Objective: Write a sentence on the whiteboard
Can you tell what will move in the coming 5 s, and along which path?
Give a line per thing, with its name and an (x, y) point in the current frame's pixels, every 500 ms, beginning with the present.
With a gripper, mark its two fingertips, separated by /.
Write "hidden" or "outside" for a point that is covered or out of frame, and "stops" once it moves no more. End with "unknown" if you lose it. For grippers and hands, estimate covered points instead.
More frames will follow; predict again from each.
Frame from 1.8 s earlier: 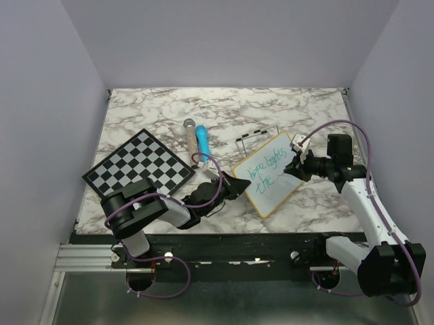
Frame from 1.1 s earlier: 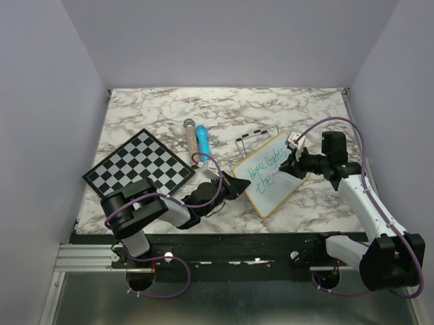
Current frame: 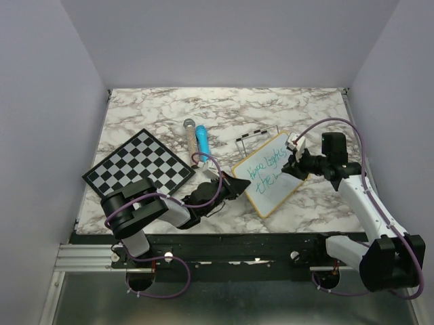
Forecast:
white marker pen: (290, 167) (290, 163) (290, 160) (292, 159) (293, 157) (294, 157) (295, 159) (296, 160) (296, 161) stops
robot's right gripper: (282, 169)/(283, 167) (282, 163)/(283, 162) (284, 170)/(285, 169) (284, 167)/(285, 166) (285, 158)/(286, 157) (291, 160)/(293, 158) (289, 163)/(290, 161) (289, 161)/(290, 159) (287, 160)/(288, 159) (287, 165)/(288, 164) (290, 165)/(291, 164)

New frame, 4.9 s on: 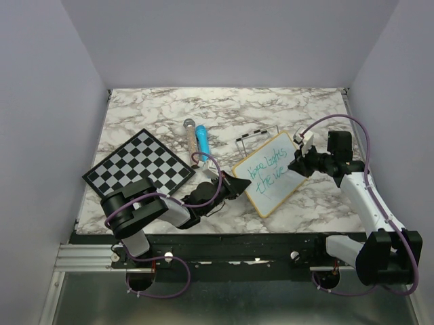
white marker pen: (296, 164) (297, 161) (297, 158) (298, 157) (296, 158) (296, 159) (296, 161) (297, 162) (297, 160) (297, 156) (297, 155)
robot's right gripper: (289, 166)/(290, 164) (290, 161)/(292, 160) (291, 158)/(292, 157) (291, 158)/(292, 157) (290, 159)/(291, 157) (289, 160)/(290, 159) (289, 163)/(290, 162) (290, 164)/(291, 163) (291, 164)/(292, 163) (291, 157)/(292, 156) (291, 156)/(292, 155)

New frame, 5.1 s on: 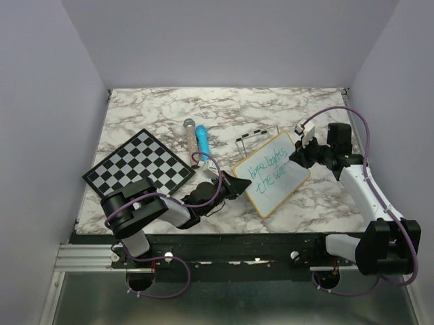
robot's right gripper: (291, 157)/(292, 155) (291, 160)/(292, 159) (292, 161)/(293, 159) (292, 155)/(293, 154) (292, 154)/(293, 153) (292, 162)/(294, 161) (290, 170)/(291, 169) (296, 153)/(297, 151) (290, 161)/(291, 159) stops

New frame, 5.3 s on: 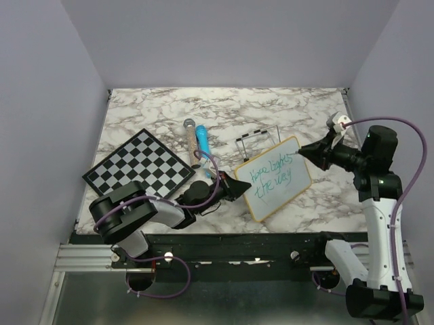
yellow-framed whiteboard: (273, 178) (265, 173) (266, 157) (265, 137) (264, 136) (264, 136) (263, 136) (260, 137) stops
white marker pen: (309, 150) (316, 144) (317, 147) (317, 150) (315, 151) (314, 151) (313, 152) (312, 152) (312, 152) (311, 154) (308, 156)
robot's left gripper: (250, 183)/(250, 183) (238, 177)/(238, 177) (242, 158)/(242, 158) (240, 137)/(240, 137) (237, 136)/(237, 136) (237, 135)/(237, 135) (237, 131)/(237, 131) (233, 135)/(233, 135) (227, 137)/(231, 139) (219, 137)/(229, 141) (196, 144)/(210, 145)
robot's right gripper: (300, 149)/(302, 148) (309, 142)/(310, 140) (309, 145)/(310, 144) (309, 146)/(311, 144) (307, 148)/(308, 146) (305, 150)/(307, 148) (305, 150)/(306, 148) (305, 151)/(306, 149) (304, 151)/(305, 149) (304, 151)/(305, 149) (301, 155)/(302, 153)

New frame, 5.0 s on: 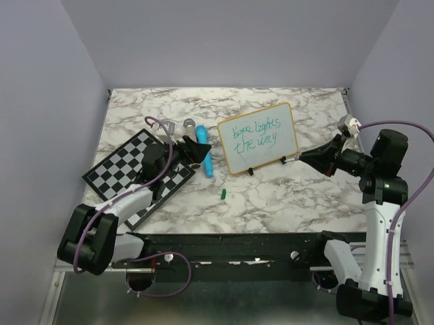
white marker pen: (308, 156) (303, 160) (303, 160) (296, 164) (287, 169) (279, 174) (276, 178) (275, 178) stops
robot's left gripper: (196, 145)/(210, 145) (215, 190)/(228, 192) (219, 193)/(223, 194) (226, 193)/(226, 193) (241, 199)/(241, 199) (248, 200)/(248, 200) (250, 200)/(250, 200) stops
robot's right gripper: (301, 155)/(302, 153) (298, 160)/(299, 158) (297, 160)/(298, 159) (297, 161)/(298, 160) (279, 172)/(279, 171) (276, 176)/(277, 176) (272, 181)/(273, 181) (269, 181)/(270, 182) (269, 181)/(269, 182) (267, 183)/(267, 183) (265, 183)/(265, 184)

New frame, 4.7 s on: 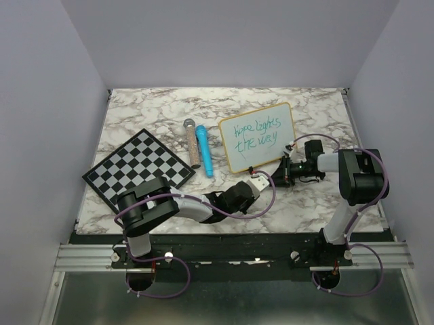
green marker cap: hidden hidden hidden hidden hidden hidden hidden hidden (253, 198) (256, 195) (258, 189)
robot's left gripper: (252, 198)/(252, 198) (252, 198)/(252, 198) (254, 197)/(254, 197) (254, 197)/(254, 197) (264, 190)/(264, 190) (243, 180)/(258, 193) (236, 198)/(246, 210) (248, 195)/(253, 203) (252, 202)/(252, 202) (256, 198)/(256, 198) (260, 190)/(260, 190)

